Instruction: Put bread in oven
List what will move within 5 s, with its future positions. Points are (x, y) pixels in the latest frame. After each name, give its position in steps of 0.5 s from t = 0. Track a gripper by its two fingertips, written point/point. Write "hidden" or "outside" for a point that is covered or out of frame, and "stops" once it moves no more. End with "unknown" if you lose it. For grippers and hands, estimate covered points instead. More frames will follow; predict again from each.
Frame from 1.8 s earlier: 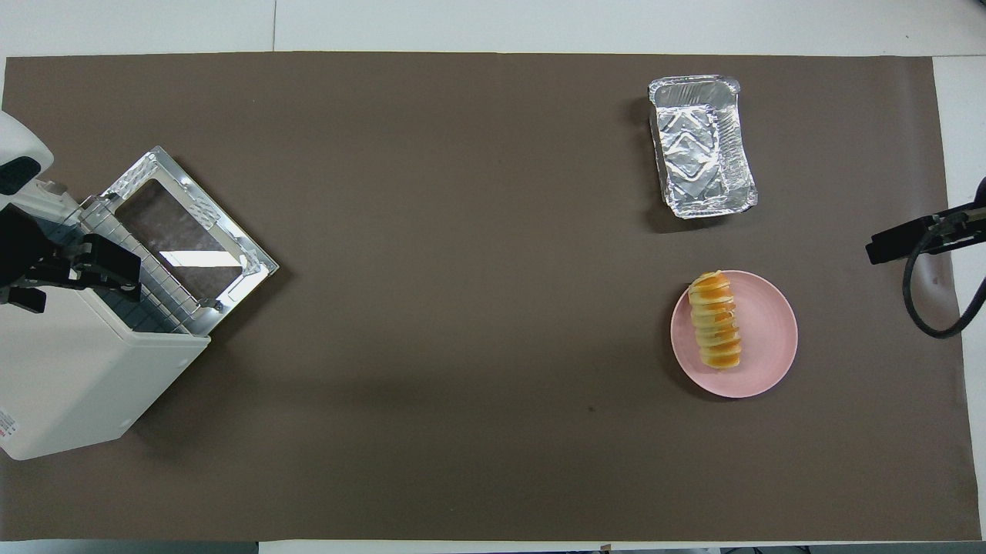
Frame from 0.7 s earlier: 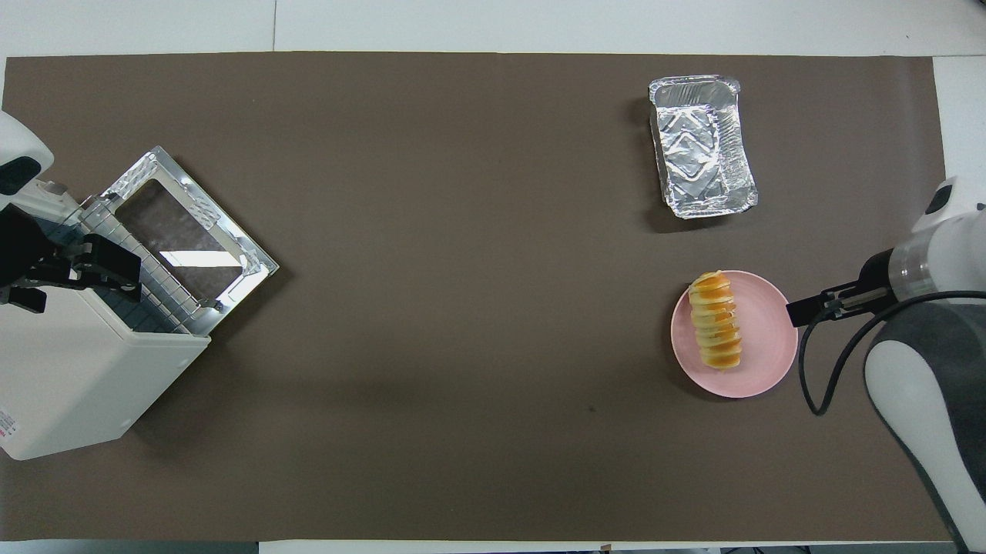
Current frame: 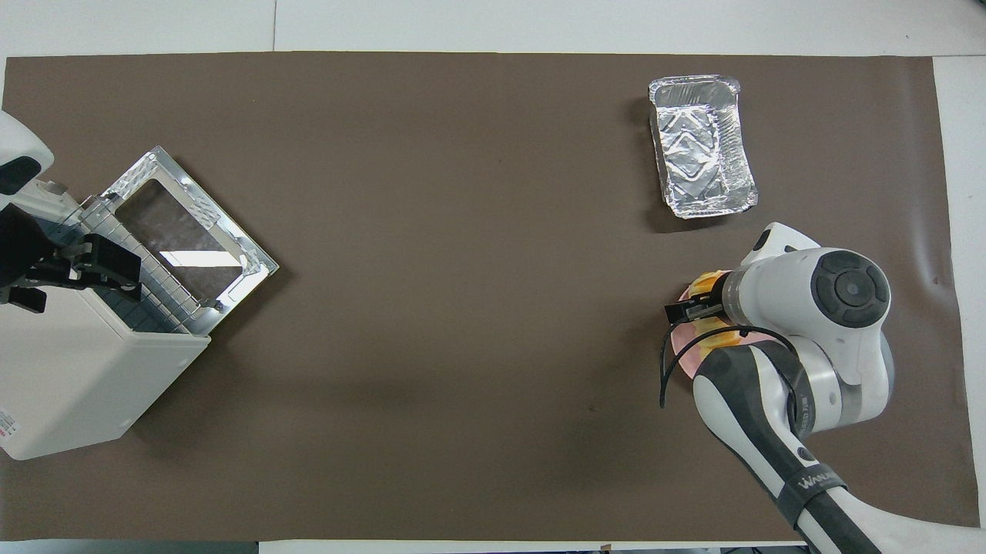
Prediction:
golden ridged bread roll: (715, 320) (712, 320) (715, 320) (732, 288) (719, 225) (704, 167) (703, 163) (701, 159) stops
robot's right gripper: (732, 294)/(679, 309) (731, 297)/(681, 310) (710, 304)/(696, 308) (728, 281)/(715, 285) (740, 194)/(726, 197) (706, 163)/(694, 165) (718, 154)/(706, 156) (709, 147)/(697, 148) (709, 143)/(694, 145) (735, 131)/(681, 139) (758, 119)/(704, 132)

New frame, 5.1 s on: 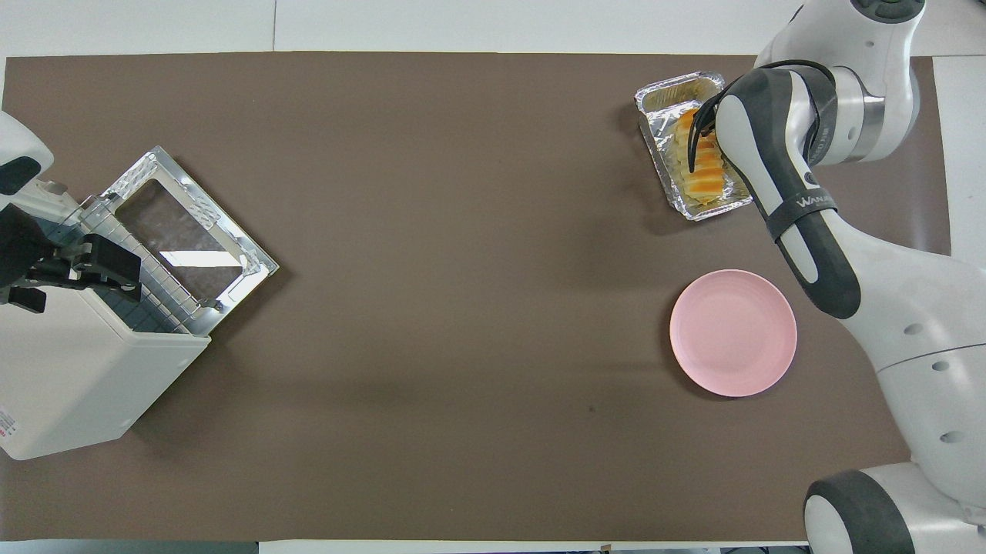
golden ridged bread roll: (699, 155) (700, 155) (703, 156) (703, 157) (706, 174) (586, 187) (475, 214) (475, 237) (477, 246) stops
aluminium foil tray: (695, 146) (695, 146) (696, 146) (696, 148) (695, 165) (578, 176) (467, 202) (464, 226) (465, 236) stops
robot's left gripper: (130, 291)/(39, 302) (130, 291)/(39, 302) (130, 291)/(39, 302) (130, 291)/(39, 302) (130, 291)/(39, 302) (130, 291)/(39, 302) (130, 291)/(39, 302) (131, 291)/(40, 302) (133, 290)/(42, 301) (133, 290)/(40, 300) (214, 218)/(132, 231)
robot's right gripper: (767, 113)/(713, 127) (763, 122)/(716, 136) (733, 132)/(720, 136) (727, 136)/(726, 136) (717, 150)/(715, 151) (587, 175)/(586, 175) (510, 197)/(509, 197) (501, 222)/(500, 222) (522, 223)/(483, 218) (622, 175)/(562, 164) (753, 150)/(688, 155)

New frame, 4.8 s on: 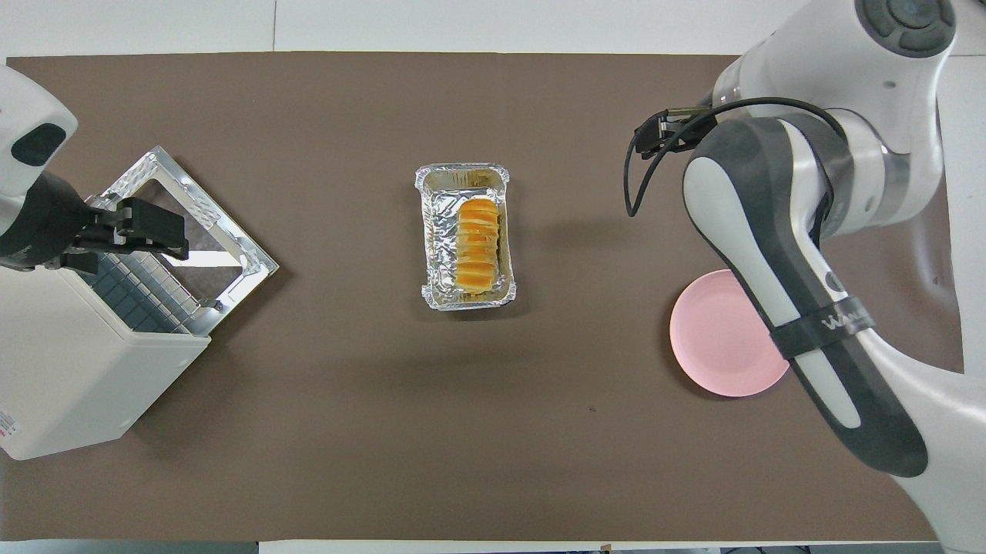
golden ridged bread roll: (478, 246) (478, 246) (478, 246) (478, 246) (478, 246) (478, 246) (465, 246) (405, 226) (323, 209) (221, 223) (159, 243)
aluminium foil tray: (465, 237) (465, 237) (465, 237) (465, 237) (465, 237) (466, 236) (453, 241) (389, 227) (301, 213) (194, 229) (136, 248)
robot's left gripper: (180, 248)/(94, 262) (354, 177)/(283, 190) (481, 192)/(420, 200) (549, 227)/(491, 235) (533, 228)/(495, 234) (522, 236)/(494, 240) (500, 241)/(499, 241) (427, 198)/(426, 199) (294, 167)/(293, 168) (208, 188)/(207, 188) (163, 218)/(162, 219)
robot's right gripper: (713, 151)/(649, 153) (820, 160)/(754, 172) (915, 180)/(837, 197) (944, 211)/(864, 228) (956, 235)/(874, 251) outside/(906, 244) stops

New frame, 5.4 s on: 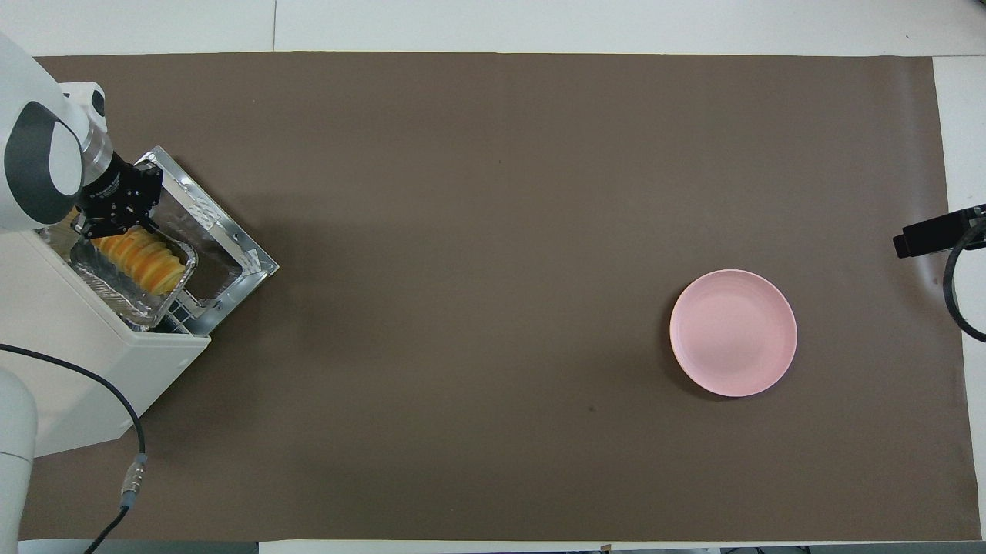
golden ridged bread roll: (136, 255) (109, 268) stops
aluminium foil tray: (119, 259) (96, 259) stops
robot's left gripper: (141, 226)/(140, 227) (114, 235)/(113, 236) (116, 233)/(109, 238) (151, 181)/(98, 213) (228, 167)/(170, 197) (207, 225)/(133, 250) (182, 274)/(97, 298) (127, 291)/(34, 308) (73, 287)/outside (96, 285)/(4, 300) (108, 265)/(21, 271)

